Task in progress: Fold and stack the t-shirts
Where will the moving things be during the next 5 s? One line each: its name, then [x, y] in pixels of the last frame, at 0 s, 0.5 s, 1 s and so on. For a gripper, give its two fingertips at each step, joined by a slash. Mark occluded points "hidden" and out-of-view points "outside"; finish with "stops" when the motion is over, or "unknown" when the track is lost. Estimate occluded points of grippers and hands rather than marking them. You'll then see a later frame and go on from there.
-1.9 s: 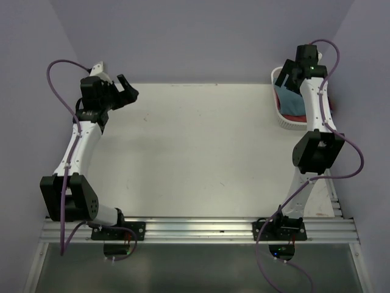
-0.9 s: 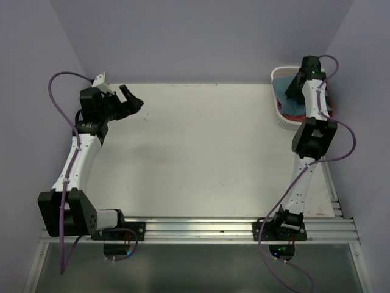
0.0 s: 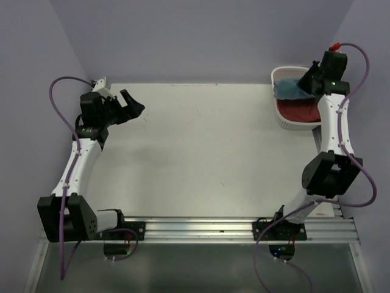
blue t-shirt: [299, 89] [234, 124] [184, 156] [194, 170] [194, 170] [194, 170] [194, 171] [202, 173] [234, 164] [213, 161] [204, 158]
robot's left gripper: [127, 112]/[143, 107] [123, 109]/[140, 104] [118, 111]/[136, 106] [130, 121]/[147, 119] [179, 154]/[194, 160] [198, 180]/[209, 192] [200, 194]/[209, 206] [213, 194]/[213, 194] [233, 143]/[233, 143] [200, 123]/[201, 123] [198, 113]/[201, 114]
robot's right gripper: [299, 83]/[299, 83] [246, 91]/[246, 91] [208, 123]/[214, 123] [226, 118]/[245, 118] [235, 117]/[254, 119] [238, 120]/[258, 121] [239, 119]/[259, 121] [243, 119]/[263, 121] [267, 117]/[287, 122] [257, 121]/[276, 126] [229, 161]/[245, 162]

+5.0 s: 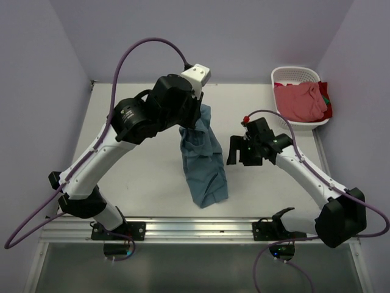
blue t-shirt: [204, 158] [203, 159] [200, 157] [199, 153] [193, 167] [193, 169] [193, 169] [193, 169] [191, 167] [186, 164] [179, 166]
robot's left gripper: [198, 113]/[200, 114] [198, 113]/[200, 114] [191, 114]/[194, 115] [179, 119]/[182, 120] [140, 127]/[165, 128] [183, 171]/[202, 183] [178, 185]/[190, 194] [180, 198]/[181, 198] [192, 165]/[192, 165] [151, 123]/[151, 123] [126, 135]/[126, 135]
robot's right gripper: [227, 163]/[243, 164] [211, 176]/[221, 175] [217, 177]/[218, 177] [228, 150]/[228, 150] [254, 125]/[254, 125] [253, 131]/[253, 131] [254, 132]/[254, 132] [256, 133]/[256, 133] [262, 135]/[262, 135] [259, 142]/[259, 142] [250, 144]/[251, 144]

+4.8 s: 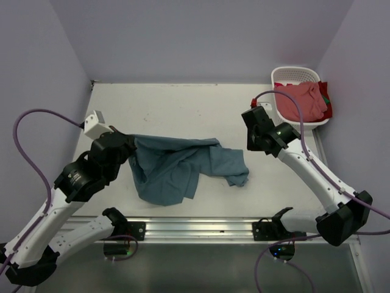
blue t-shirt: [180, 166] [175, 167] [171, 168] [170, 168] [170, 168] [169, 169] [168, 170] [166, 171] [168, 179] [174, 186] [175, 187]
robot's left gripper: [132, 136]/[132, 136] [125, 134]/[125, 134] [125, 134]/[125, 134] [122, 134]/[122, 134] stops
robot's right gripper: [255, 144]/[255, 144] [229, 149]/[236, 149] [218, 154]/[224, 154] [223, 156]/[223, 156] [226, 150]/[238, 150] [218, 151]/[230, 150] [225, 156]/[225, 156] [230, 156]/[230, 156] [220, 211]/[220, 211] [223, 193]/[241, 184] [243, 195]/[251, 194]

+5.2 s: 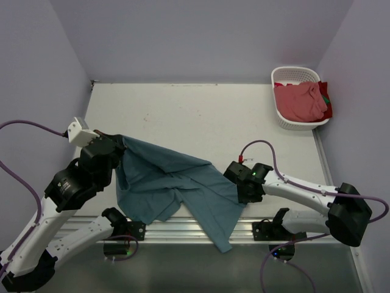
blue t-shirt: [175, 187] [174, 187] [174, 187] [184, 184] [194, 180] [197, 176] stops
robot's left gripper: [120, 135]/[120, 135] [121, 135]/[121, 135] [121, 135]/[121, 135] [126, 138]/[126, 138] [127, 129]/[127, 129] [132, 114]/[151, 107] [138, 153]/[143, 151] [141, 173]/[144, 172] [139, 173]/[144, 171] [139, 170]/[143, 169] [141, 167]/[141, 167]
robot's right gripper: [244, 201]/[251, 200] [236, 200]/[244, 200] [242, 201]/[242, 201] [258, 151]/[258, 151] [272, 145]/[272, 145] [272, 145]/[272, 145] [267, 144]/[267, 144] stops

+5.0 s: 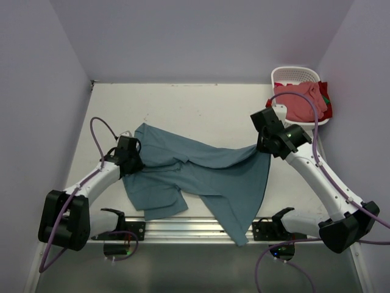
blue t-shirt: [196, 176] [193, 173] [181, 155] [156, 134] [173, 171] [187, 155] [152, 174] [188, 208] [194, 172] [194, 160] [194, 158]
robot's left gripper: [141, 167]/[141, 167] [138, 140]/[138, 140] [110, 86]/[110, 86] [49, 83]/[49, 83] [3, 119]/[3, 119] [112, 68]/[112, 68] outside [84, 81]/[84, 81] [125, 108]/[125, 108] [116, 98]/[116, 98] [112, 78]/[130, 71]
robot's right gripper: [266, 146]/[266, 146] [267, 145]/[267, 145] [277, 109]/[277, 109] [307, 91]/[307, 91] [331, 86]/[331, 86] [266, 92]/[266, 92] [375, 152]/[375, 152] [273, 91]/[273, 91] [253, 113]/[253, 113] [258, 96]/[258, 96] [247, 90]/[265, 96]

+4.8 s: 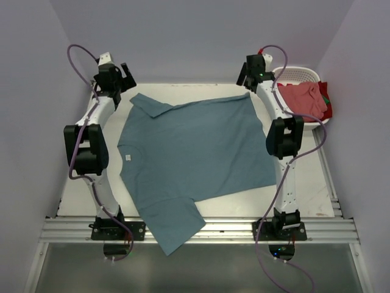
blue t-shirt: [194, 158] [194, 158] [194, 158] [194, 158] [192, 143] [192, 141] stops
robot's left gripper: [114, 87]/[132, 79] [132, 90]/[133, 89] [139, 127]/[139, 127] [140, 128]/[140, 128] [142, 113]/[142, 113] [144, 107]/[144, 107] [122, 84]/[141, 77] [144, 171]/[165, 169] [158, 202]/[170, 205] [149, 214]/[159, 218] [148, 220]/[157, 224]
robot's right gripper: [244, 84]/[261, 90] [266, 85]/[266, 85] [255, 113]/[255, 113] [245, 124]/[245, 124] [243, 115]/[243, 115] [245, 110]/[245, 110] [251, 91]/[268, 97] [259, 128]/[278, 134] [259, 136]/[277, 142] stops

